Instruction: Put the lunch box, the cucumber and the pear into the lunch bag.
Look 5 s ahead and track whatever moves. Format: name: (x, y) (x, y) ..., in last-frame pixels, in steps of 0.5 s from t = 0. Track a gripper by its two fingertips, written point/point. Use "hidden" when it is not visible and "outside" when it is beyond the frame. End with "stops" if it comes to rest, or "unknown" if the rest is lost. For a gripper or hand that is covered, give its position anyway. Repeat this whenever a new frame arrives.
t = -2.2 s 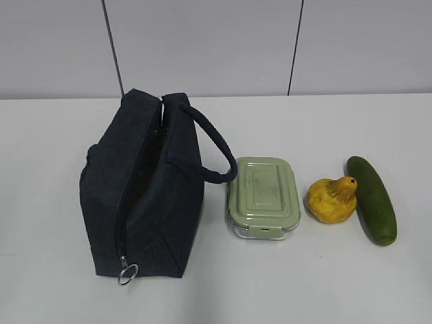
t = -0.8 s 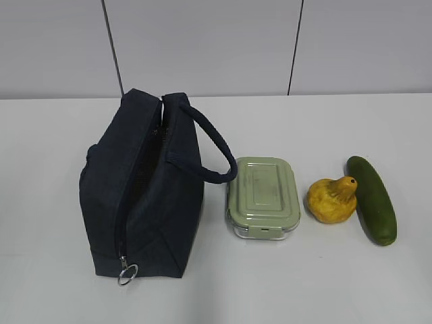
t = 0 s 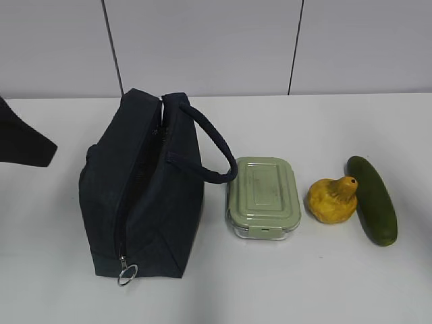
green cucumber: (373, 200) (373, 200) (373, 200) (373, 200) (373, 200) (373, 200) (375, 193) (347, 142) (255, 46) (155, 76) (155, 123)
robot's left gripper: (32, 151)/(47, 156) (66, 156)/(81, 160) (84, 170)/(99, 174) (104, 188)/(106, 188) (105, 186)/(105, 186) (106, 184)/(106, 184) (106, 182)/(106, 182) stops
robot's right gripper: outside (394, 145)/(422, 145) (376, 133)/(403, 132) (366, 139)/(392, 139) (358, 144)/(384, 144) (345, 160)/(374, 160) (351, 178)/(373, 177) (344, 105)/(366, 106) outside/(247, 2) (125, 21)/(149, 27) (129, 77)/(154, 79)

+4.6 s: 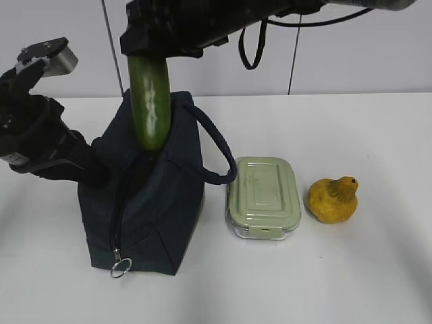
green cucumber: (149, 96) (157, 134) hidden hidden hidden hidden hidden hidden hidden hidden hidden
yellow pear: (332, 200) (332, 200) (332, 200) (332, 200) (332, 200) (331, 199) (329, 167) (269, 89) (143, 91) (158, 146) (162, 176)
robot's right gripper: (128, 44)/(151, 49) (126, 84)/(158, 86) (212, 77)/(243, 78) (313, 153)/(339, 146) (332, 176)/(359, 168) (328, 190)/(354, 182) (335, 184)/(349, 180) (283, 66)/(296, 65) (158, 85)/(173, 83) (180, 136)/(194, 131) (177, 120)/(205, 112)

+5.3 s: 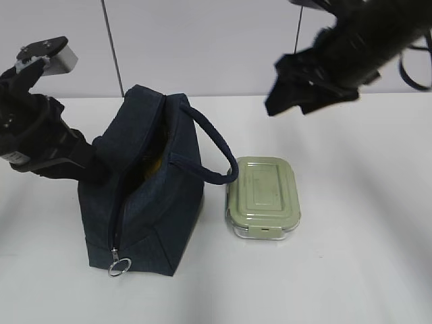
dark blue lunch bag: (141, 184) (141, 184) (141, 184) (141, 184) (141, 184) (141, 184) (141, 184) (141, 184) (141, 184) (145, 184) (152, 182)
green lidded lunch box: (263, 197) (263, 197) (263, 197) (263, 197) (263, 197) (262, 198) (260, 200) (272, 154) (237, 81) (174, 102) (186, 153)
yellow pear: (155, 171) (155, 171) (155, 171) (155, 171) (155, 171) (155, 171) (155, 171) (155, 171) (155, 171) (159, 174) (169, 178)
robot's right gripper: (271, 109)/(299, 109) (292, 175)/(311, 188) (282, 190)/(299, 203) (282, 182)/(298, 195) (276, 186)/(292, 199) (272, 184)/(287, 197) (274, 192)/(285, 201) (293, 144)/(305, 151) (256, 55)/(270, 66) (175, 81)/(195, 91) (196, 135)/(216, 140)

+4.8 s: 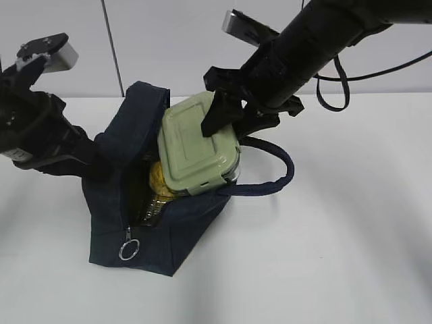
dark blue lunch bag: (153, 183) (149, 181) (145, 181) (144, 181) (144, 181) (161, 176) (214, 173) (224, 176) (226, 178) stops
green lidded lunch box: (199, 144) (158, 170) (149, 177) (147, 177) (147, 177) (164, 173) (214, 170) (221, 176) (224, 176) stops
robot's left gripper: (108, 174)/(108, 174) (108, 174)/(108, 174) (108, 174)/(108, 174) (108, 174)/(108, 174) (108, 174)/(108, 174) (120, 166)/(120, 166) (170, 154)/(170, 154) (170, 142)/(182, 144) (134, 121)/(149, 125) (111, 132)/(126, 139) (109, 155)/(123, 162)
robot's right gripper: (206, 129)/(227, 133) (151, 151)/(175, 157) (172, 109)/(205, 111) (174, 138)/(205, 139) (181, 142)/(187, 142) (216, 135)/(216, 135) (281, 152)/(281, 152) (244, 135)/(274, 134) (258, 102)/(288, 96) (269, 200)/(292, 179) (271, 221)/(289, 203)

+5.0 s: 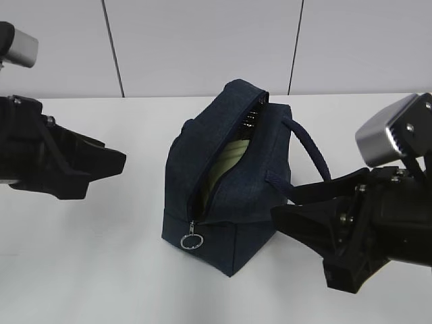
robot's right gripper: (272, 221)/(290, 202) (257, 231)/(272, 211) (274, 245)/(292, 224) (226, 267)/(246, 247) (188, 263)/(209, 247) (181, 267)/(207, 248) (169, 261)/(195, 242) (180, 260)/(203, 244) (185, 255)/(198, 245) (198, 249)/(198, 249) (195, 224)/(195, 224)

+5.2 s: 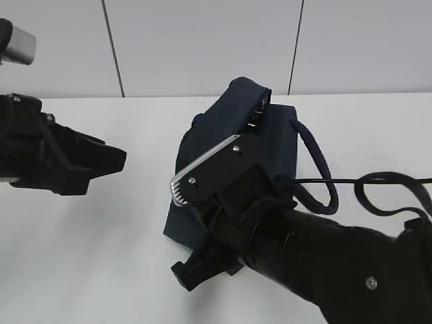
dark blue lunch bag: (233, 176) (231, 177) (228, 178) (227, 178) (227, 178) (228, 179) (229, 180) (232, 179) (233, 180) (233, 183) (233, 184)
robot's left gripper: (109, 153)/(123, 160) (110, 154)/(124, 161) (145, 175)/(155, 181) (157, 183)/(163, 194) (175, 191)/(182, 202) (183, 196)/(183, 197) (183, 200)/(184, 200) (184, 203)/(184, 203) (184, 203)/(185, 203) (184, 204)/(184, 204) (177, 203)/(185, 215)
robot's right gripper: (200, 213)/(200, 213) (199, 205)/(199, 205) (193, 171)/(193, 171) (194, 172)/(194, 172) (192, 175)/(192, 175) (194, 139)/(194, 139) (233, 91)/(233, 91) (271, 72)/(271, 72) (276, 72)/(276, 72) (278, 107)/(278, 107) (267, 65)/(295, 62)

